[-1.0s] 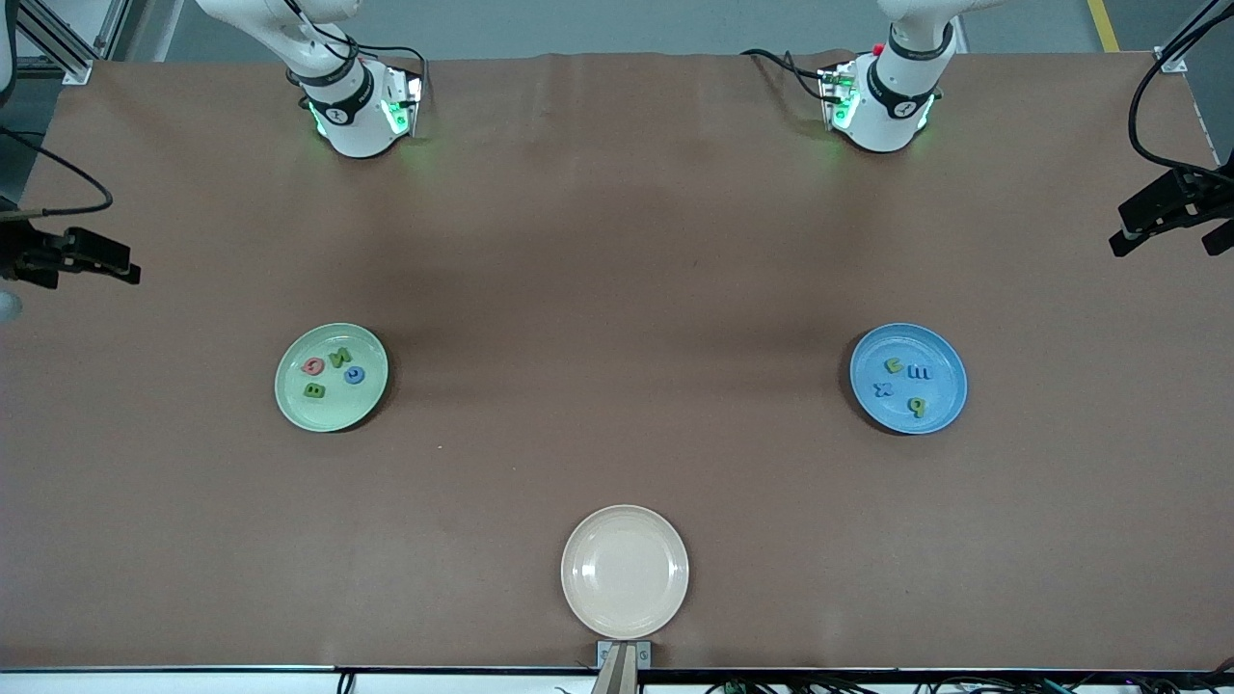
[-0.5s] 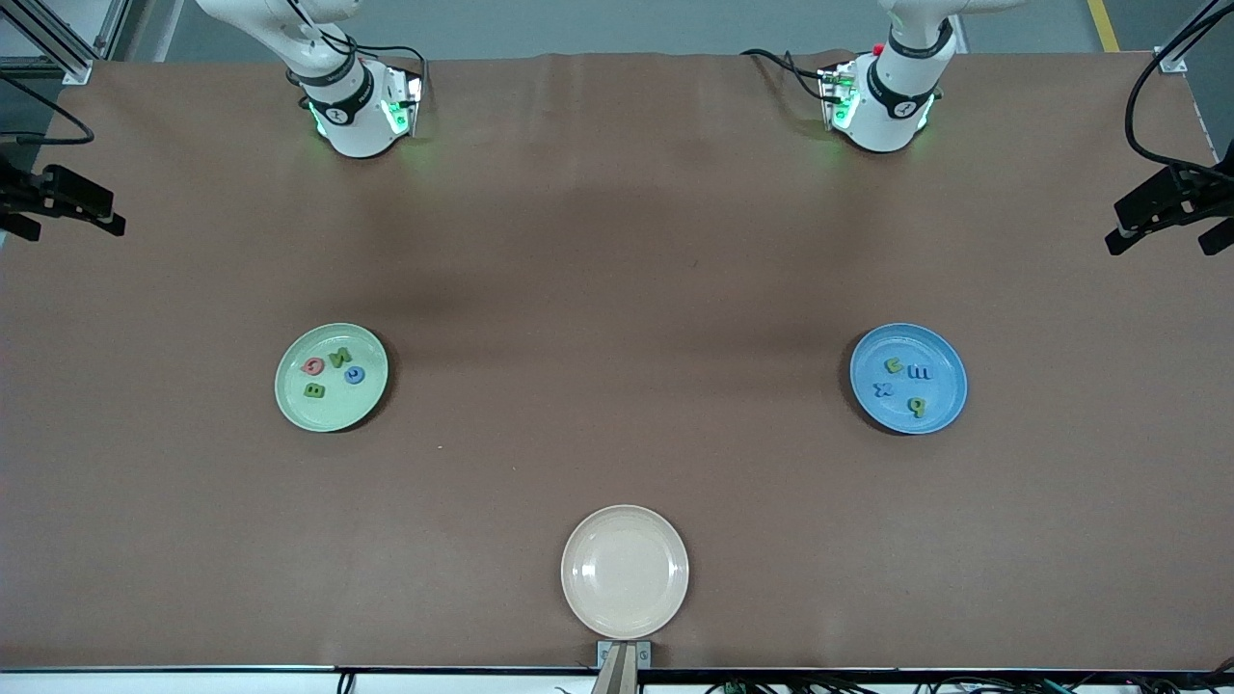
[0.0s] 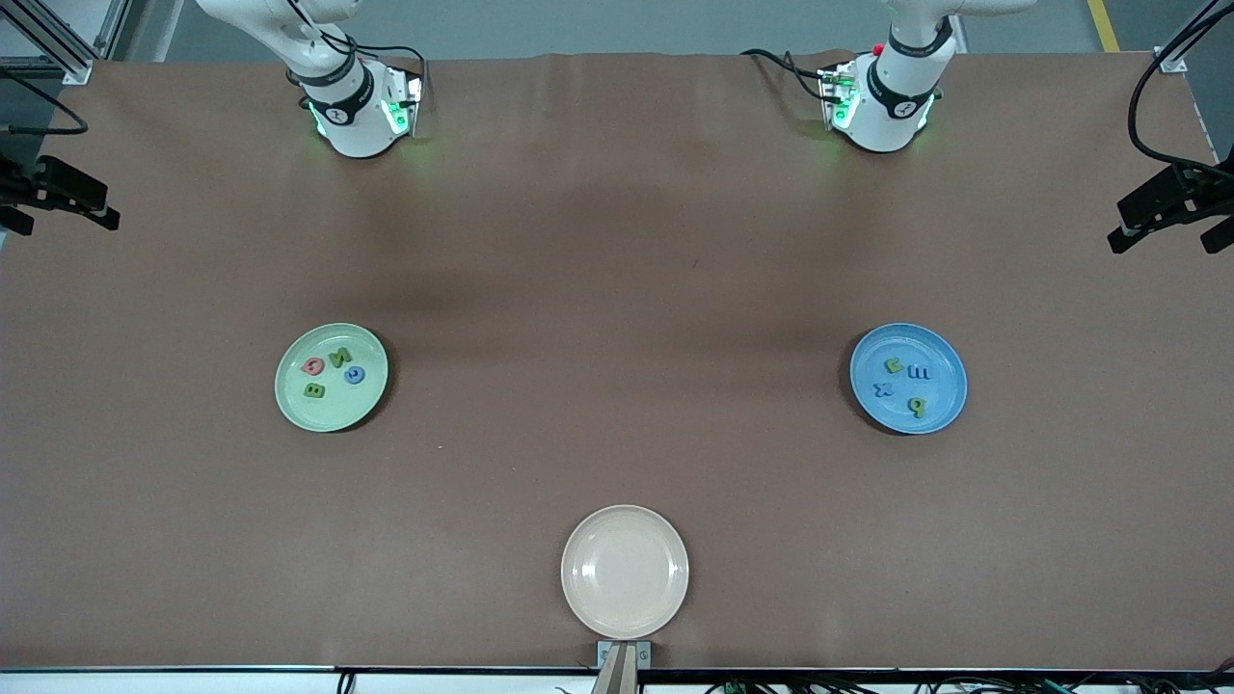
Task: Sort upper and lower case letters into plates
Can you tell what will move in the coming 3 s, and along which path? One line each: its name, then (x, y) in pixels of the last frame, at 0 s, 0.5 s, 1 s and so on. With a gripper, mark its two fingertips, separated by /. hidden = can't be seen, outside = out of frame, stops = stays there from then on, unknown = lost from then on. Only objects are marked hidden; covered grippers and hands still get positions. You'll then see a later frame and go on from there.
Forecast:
robot's right gripper: (35, 228)/(115, 223) (26, 207)/(107, 203) (16, 193)/(98, 191) (17, 189)/(100, 186) (22, 186)/(103, 183) stops

